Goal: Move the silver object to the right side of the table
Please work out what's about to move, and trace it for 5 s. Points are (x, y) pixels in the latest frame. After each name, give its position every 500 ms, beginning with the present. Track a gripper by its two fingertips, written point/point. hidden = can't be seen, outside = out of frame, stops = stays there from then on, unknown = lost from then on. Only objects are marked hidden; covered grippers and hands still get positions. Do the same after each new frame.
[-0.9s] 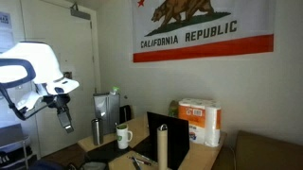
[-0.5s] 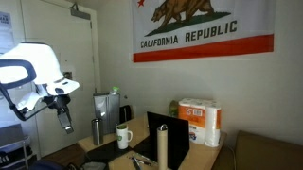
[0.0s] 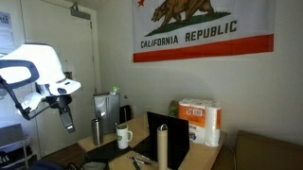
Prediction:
silver metal tumbler: (98, 132) (98, 132) (98, 132) (98, 132) (98, 132) (96, 132) (95, 132) (96, 132) (98, 130) (105, 129) (115, 138)
gripper: (73, 131)/(71, 122) (89, 125)/(82, 118) (100, 116)/(91, 111) (102, 119)/(93, 115) (103, 124)/(93, 121) (104, 128)/(95, 125) (101, 129)/(98, 128) (101, 129)/(100, 129) (101, 128)/(101, 127) (108, 121)/(107, 120) (120, 131)/(120, 130)

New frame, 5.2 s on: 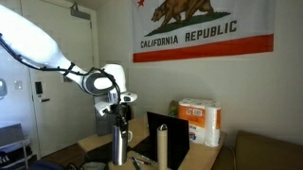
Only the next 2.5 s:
silver metal tumbler: (120, 144) (131, 156) (135, 163) (137, 165) stops
gripper: (124, 138)/(124, 137) (134, 150)/(134, 149) (138, 159)/(138, 158) (139, 162)/(138, 161) (140, 163)/(139, 158) (141, 159)/(138, 148)

